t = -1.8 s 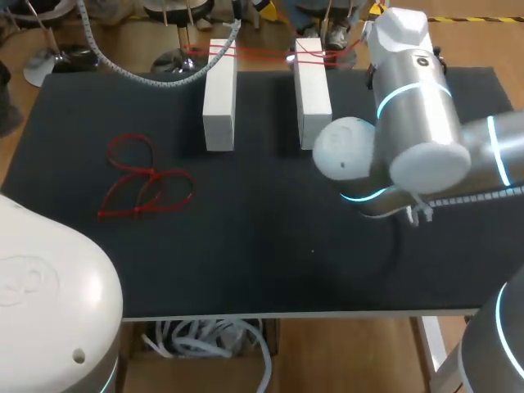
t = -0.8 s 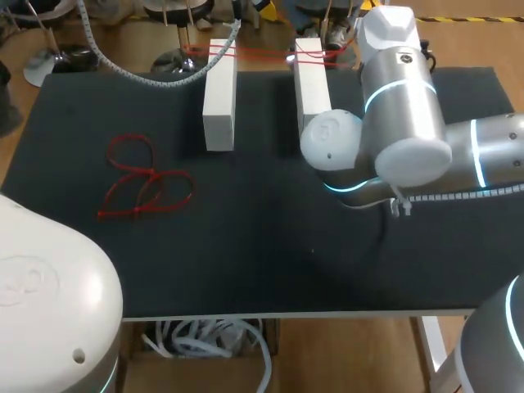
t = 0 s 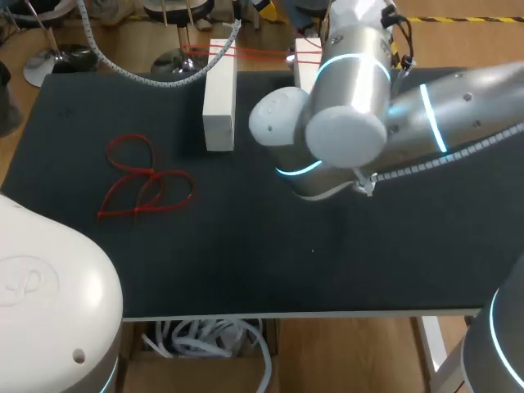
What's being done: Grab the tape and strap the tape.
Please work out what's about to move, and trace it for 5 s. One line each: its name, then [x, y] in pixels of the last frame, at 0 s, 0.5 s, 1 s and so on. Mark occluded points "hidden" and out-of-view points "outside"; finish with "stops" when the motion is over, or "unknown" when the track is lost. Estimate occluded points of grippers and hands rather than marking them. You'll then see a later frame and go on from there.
red zip tie: [325, 32] [325, 25] [327, 26] [328, 28] [327, 30] [325, 30] [324, 29] [321, 27] [316, 24] [316, 20] [313, 20]
robot's right gripper: outside outside outside outside [364, 2] [348, 1] [332, 5] [315, 3] [306, 4] outside outside

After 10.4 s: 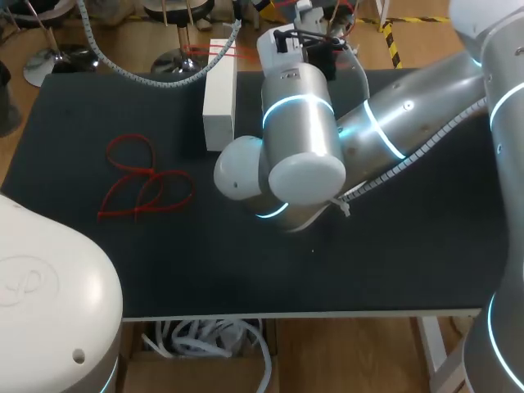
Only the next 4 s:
red zip tie: [313, 22] [312, 23] [311, 23] [309, 21] [307, 18] [305, 16] [302, 14] [293, 22] [275, 47]
robot's left gripper: [270, 10] [270, 10] [270, 10] [270, 10] [270, 10] [268, 10] [270, 10] [270, 10] [244, 41]
robot's right gripper: [304, 0] [300, 3] [298, 4] [290, 3] [287, 6] [278, 6] [284, 9] [308, 22] [315, 21]

